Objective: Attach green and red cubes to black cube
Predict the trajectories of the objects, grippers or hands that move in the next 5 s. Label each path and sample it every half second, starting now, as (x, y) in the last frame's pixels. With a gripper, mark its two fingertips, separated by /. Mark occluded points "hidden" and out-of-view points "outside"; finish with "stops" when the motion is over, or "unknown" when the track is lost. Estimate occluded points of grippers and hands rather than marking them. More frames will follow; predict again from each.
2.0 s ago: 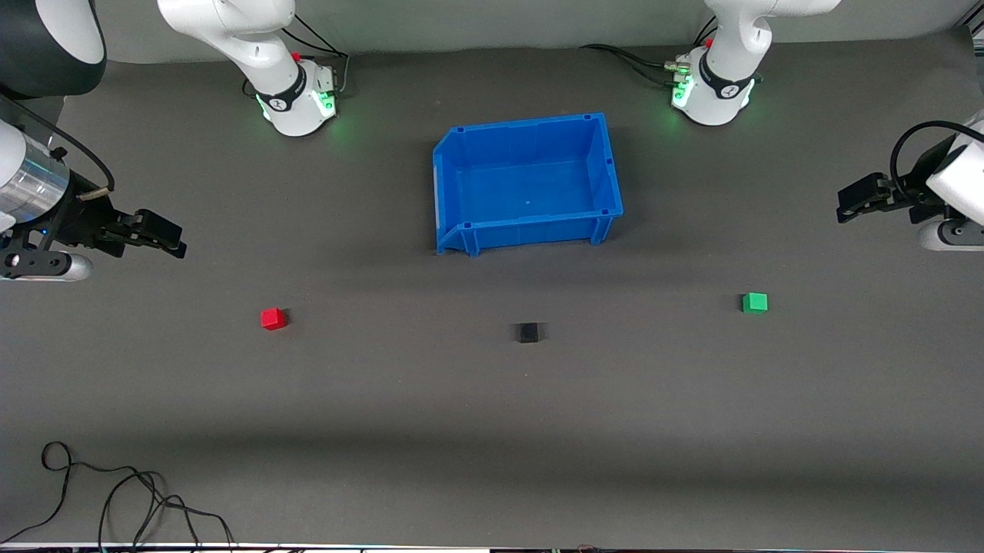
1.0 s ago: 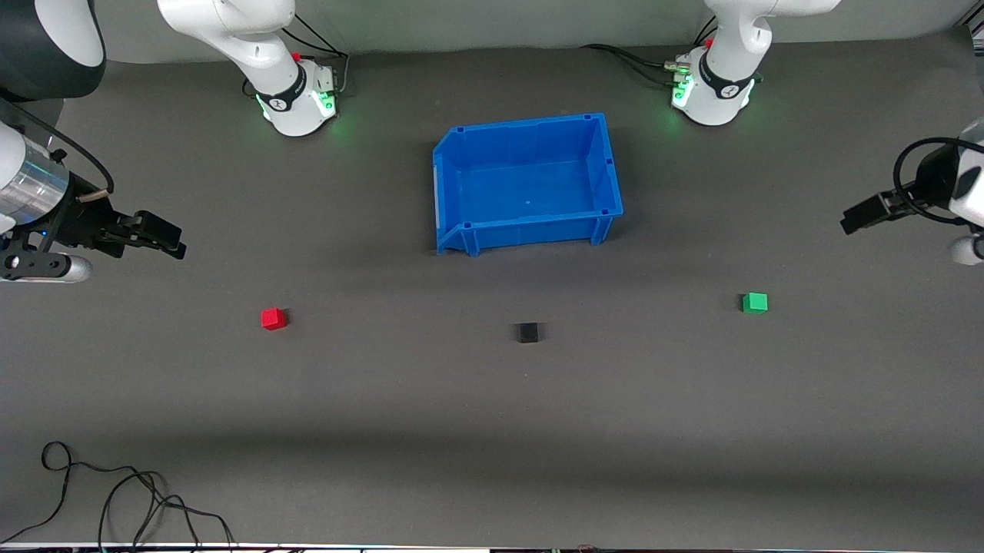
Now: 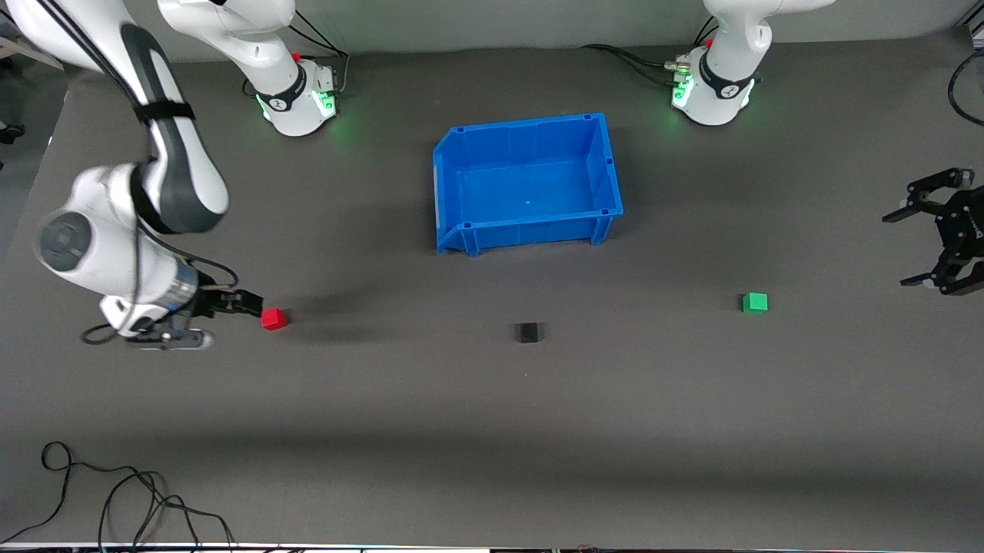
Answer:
red cube: (272, 318) (272, 318) (272, 318) (272, 318) (272, 318) (276, 319) (294, 322) (339, 328) (408, 335) (457, 336) (478, 332)
green cube: (755, 303) (755, 303) (755, 303) (755, 303) (755, 303) (755, 303) (758, 307) (767, 317) (737, 331) (662, 335) (592, 328)
robot's left gripper: (903, 282)/(885, 224) (848, 310)/(831, 259) (805, 319)/(796, 274) (777, 316)/(772, 276) (769, 321)/(762, 284) (763, 321)/(758, 284) (757, 312)/(755, 297) (773, 329)/(769, 313) (749, 344)/(745, 327) (655, 347)/(652, 330) (589, 339)/(588, 323)
robot's right gripper: (217, 314)/(261, 314) (251, 335)/(290, 333) (261, 331)/(298, 329) (269, 330)/(293, 329) (270, 330)/(289, 329) (270, 330)/(286, 329) (271, 333)/(287, 335) (328, 331)/(340, 342) (409, 336)/(414, 352) (451, 333)/(452, 350) (469, 327)/(467, 344)

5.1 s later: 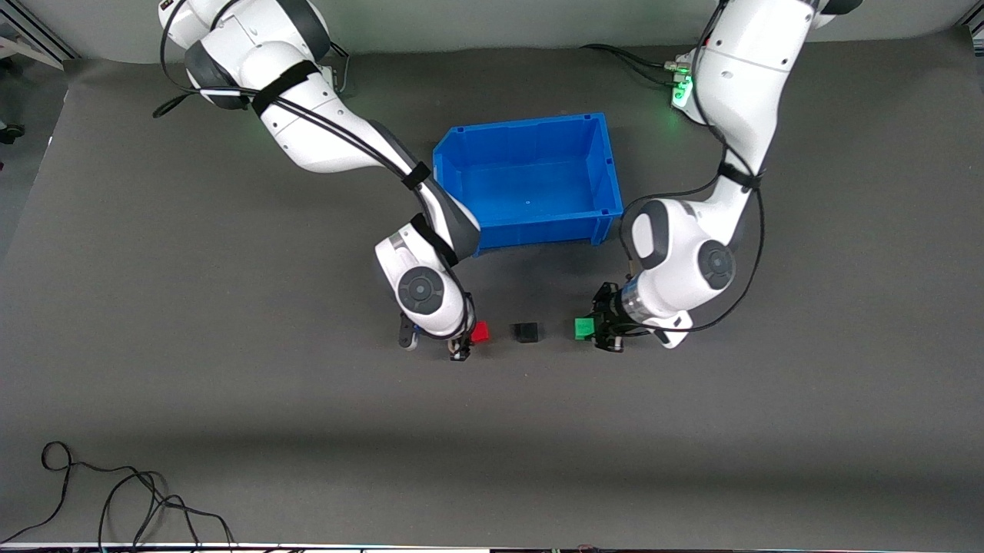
red cube: (480, 332) (487, 331) (494, 332) (498, 330) (502, 329) (507, 330) stops
green cube: (584, 327) (566, 333) (551, 333) (546, 334) (541, 335) (543, 339) stops
robot's left gripper: (585, 339)/(584, 323) (564, 345)/(564, 329) (550, 345)/(550, 329) (538, 344)/(537, 329) (537, 345)/(537, 330) (537, 359)/(536, 320) (576, 377)/(575, 335) (666, 370)/(674, 325) (739, 358)/(770, 325) (817, 301)/(866, 289) (838, 240)/(899, 235)
robot's right gripper: (471, 326)/(470, 343) (478, 326)/(476, 343) (488, 326)/(485, 342) (495, 323)/(493, 339) (495, 323)/(492, 339) (501, 325)/(497, 341) (501, 325)/(497, 341) (505, 325)/(500, 350) (501, 318)/(495, 362) (417, 279)/(424, 330) (284, 228)/(319, 272)

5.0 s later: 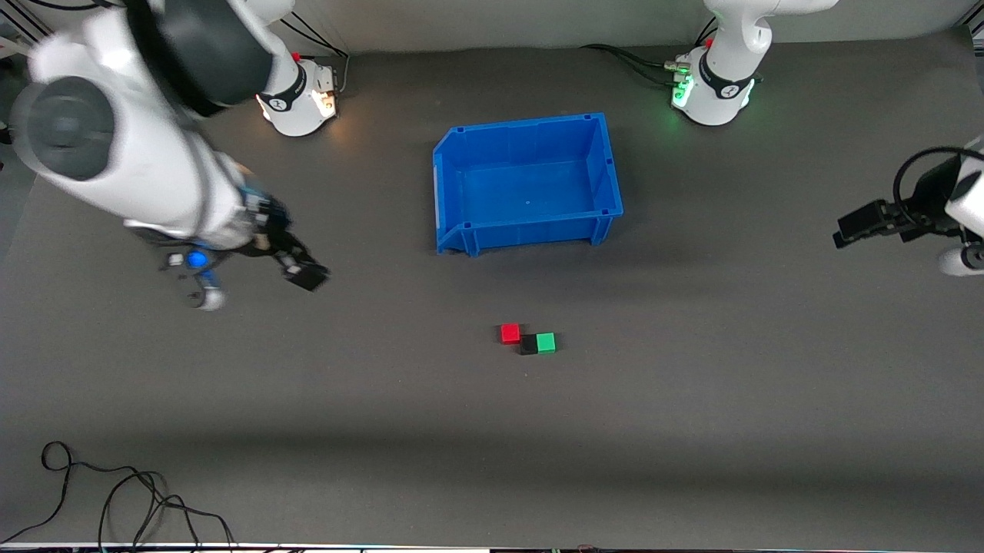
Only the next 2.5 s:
robot's left gripper: (839, 242)/(899, 236) (839, 223)/(903, 224) stops
robot's right gripper: (288, 228)/(322, 273) (161, 232)/(215, 251) (140, 261)/(197, 269) (146, 260)/(202, 262) (131, 256)/(184, 258) (137, 253)/(190, 254)

